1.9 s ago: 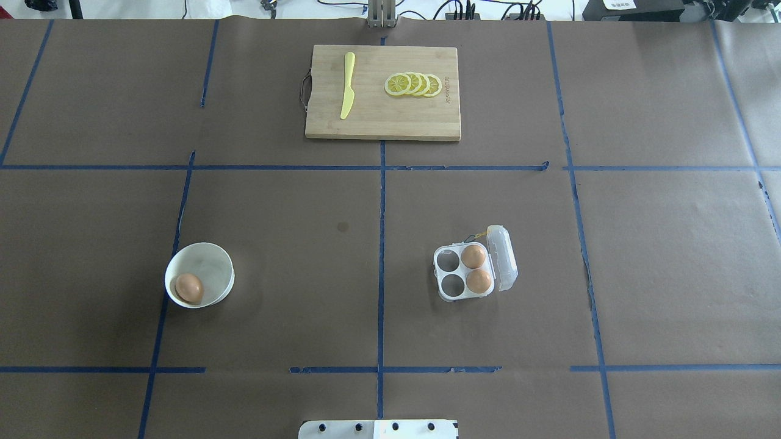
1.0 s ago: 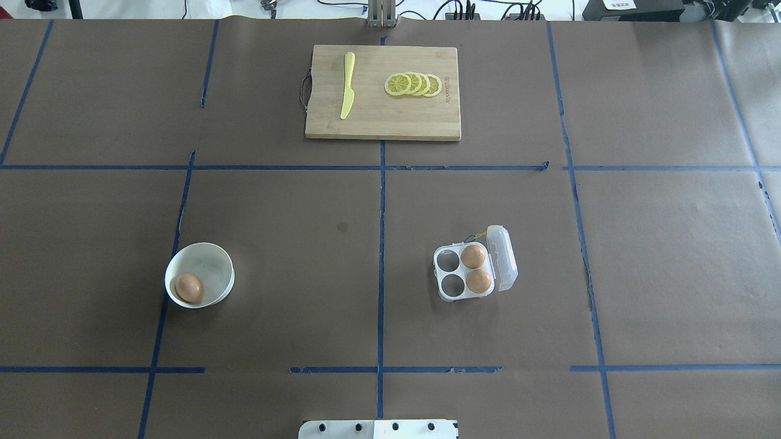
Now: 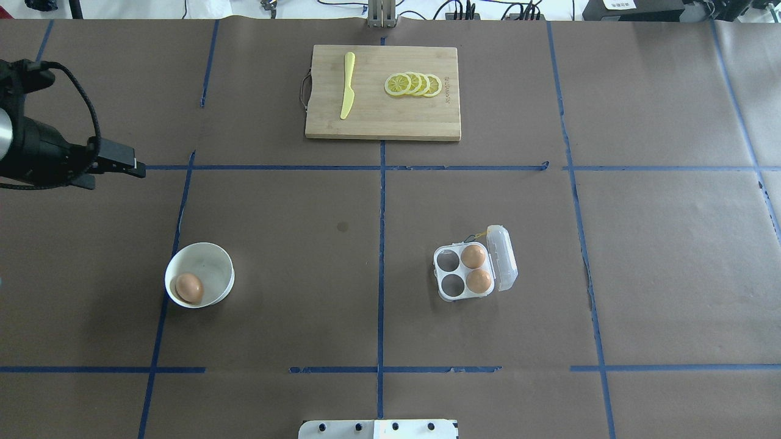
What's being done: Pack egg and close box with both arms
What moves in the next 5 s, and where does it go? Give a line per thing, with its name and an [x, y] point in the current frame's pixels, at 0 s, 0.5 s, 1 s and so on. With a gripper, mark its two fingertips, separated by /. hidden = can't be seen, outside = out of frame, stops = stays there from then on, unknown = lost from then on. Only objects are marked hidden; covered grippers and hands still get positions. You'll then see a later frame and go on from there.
robot's left gripper: [99, 185]/[146, 175] [152, 239]/[196, 226] [173, 257]/[214, 248] [178, 260]/[215, 252] [179, 268]/[216, 260] [180, 274]/[218, 267] [176, 279]/[214, 272] [176, 283]/[214, 276] stops

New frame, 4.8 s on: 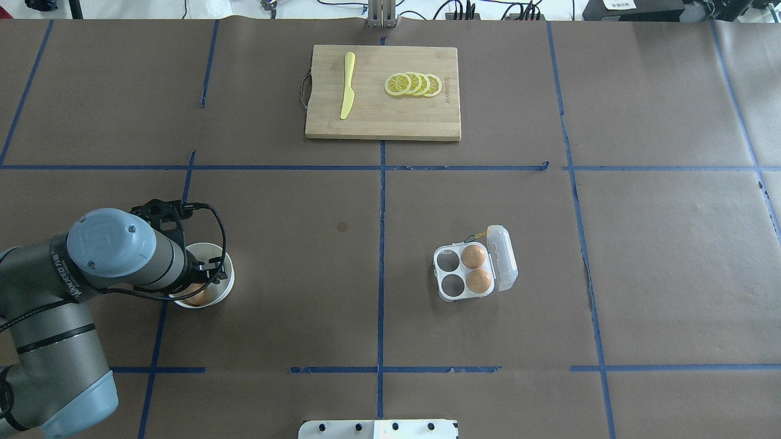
brown egg: [198, 294] [200, 293] [202, 293] [203, 292] [202, 290] [197, 280] [249, 249] [350, 235] [417, 247] [447, 259] [453, 274]
robot's left gripper: [180, 284]/[215, 278] [182, 284]/[215, 278] [185, 284]/[214, 279] [187, 286]/[213, 281] [189, 283]/[213, 278] [181, 273]/[208, 268] [233, 236]/[259, 231] [335, 228]/[358, 224] [413, 245]/[437, 244] [436, 257]/[459, 257] [447, 262]/[470, 262]

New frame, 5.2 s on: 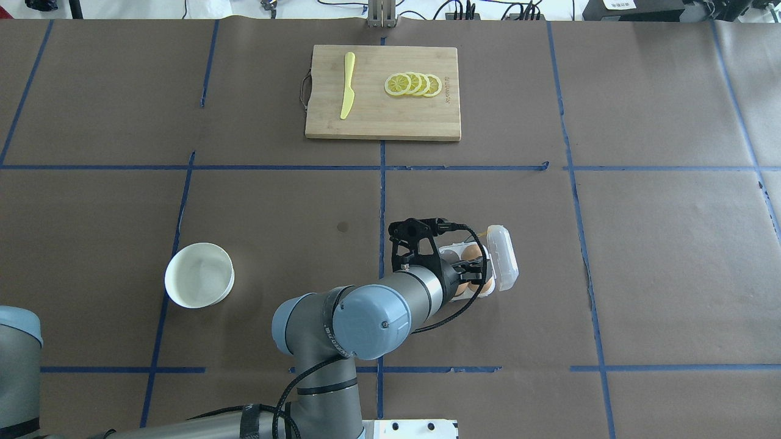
robot's left gripper: [444, 263]/[476, 262] [442, 253]/[490, 253] [401, 220]/[449, 222] [328, 169]/[379, 178] [213, 101]/[265, 118] [136, 59]/[190, 85] [121, 42]/[176, 70] [118, 43]/[174, 70] [116, 46]/[171, 73] [100, 69]/[151, 98] [25, 54]/[72, 87]
robot's right gripper: outside outside outside [735, 173]/[777, 182] [668, 222]/[686, 226] [594, 246]/[594, 246] [524, 256]/[524, 256] [460, 257]/[460, 257] [421, 243]/[421, 243] [403, 205]/[435, 214] [493, 126]/[535, 136]

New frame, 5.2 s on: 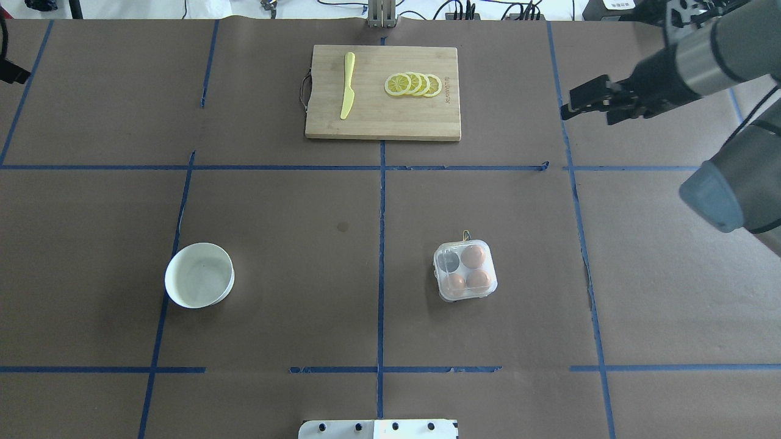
robot's left gripper: outside/[17, 75] outside outside outside outside outside outside outside outside outside outside
robot's right gripper: [571, 119]/[611, 123] [738, 135]/[779, 124] outside outside outside outside outside outside outside outside outside

